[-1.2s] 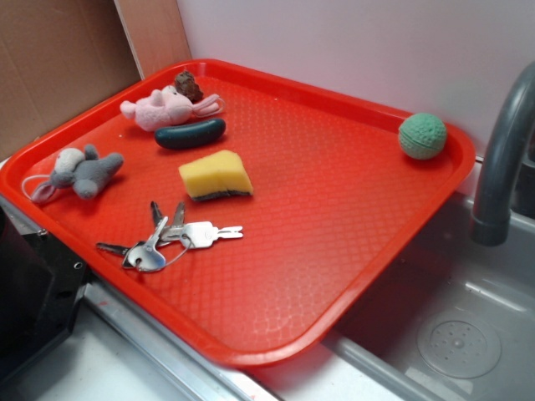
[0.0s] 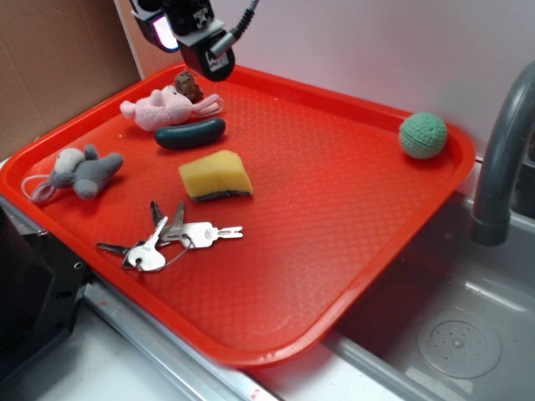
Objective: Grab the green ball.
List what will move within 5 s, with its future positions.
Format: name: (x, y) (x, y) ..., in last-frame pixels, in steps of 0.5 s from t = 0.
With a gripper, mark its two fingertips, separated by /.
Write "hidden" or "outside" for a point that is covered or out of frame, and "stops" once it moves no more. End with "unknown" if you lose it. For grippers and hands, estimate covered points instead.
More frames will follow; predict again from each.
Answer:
green crocheted ball: (422, 136) (422, 136) (422, 136) (422, 136) (428, 137) (429, 138) (425, 137) (417, 138) (406, 140) (389, 127) hidden
robot's right gripper: (177, 51)/(216, 70) (179, 50)/(218, 70) (292, 98)/(327, 130) (321, 119)/(366, 143) (370, 130)/(414, 151) (382, 111)/(414, 145) (395, 90)/(427, 124) (399, 136)/(432, 169) (384, 167)/(402, 185) (353, 113)/(365, 122) (301, 47)/(316, 54)

